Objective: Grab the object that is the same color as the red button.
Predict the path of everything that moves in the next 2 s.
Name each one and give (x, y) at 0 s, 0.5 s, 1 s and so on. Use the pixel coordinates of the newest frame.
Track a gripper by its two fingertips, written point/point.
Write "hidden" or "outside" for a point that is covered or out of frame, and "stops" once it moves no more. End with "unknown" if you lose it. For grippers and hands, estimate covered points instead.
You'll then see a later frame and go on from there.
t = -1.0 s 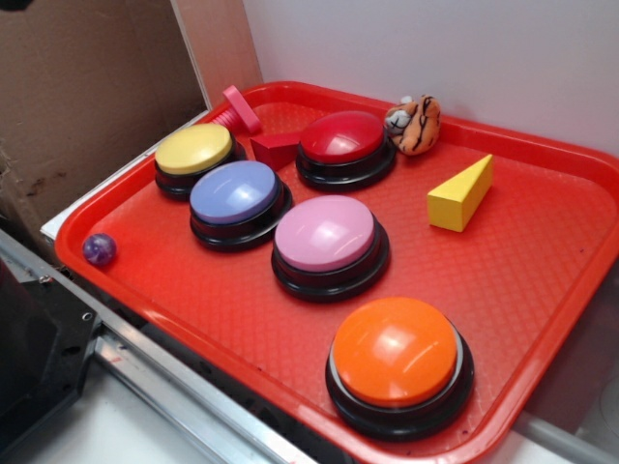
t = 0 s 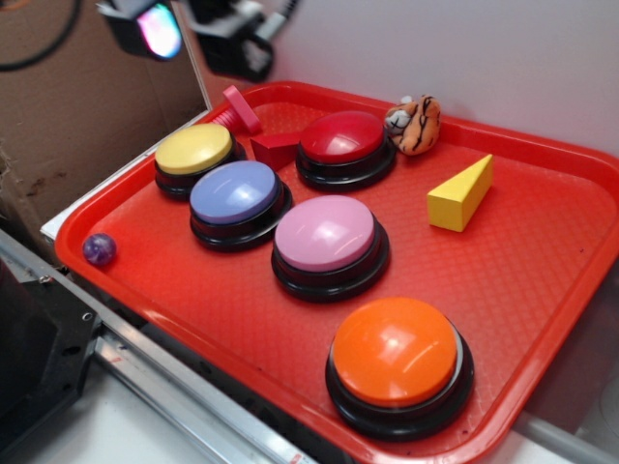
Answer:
yellow wedge block: (459, 195) (459, 195) (459, 195) (461, 196) (434, 186)
robot's right gripper: (167, 59)/(238, 73) (367, 115)/(448, 133) (435, 170)/(514, 192) (441, 215)/(513, 243) (426, 205)/(476, 229)

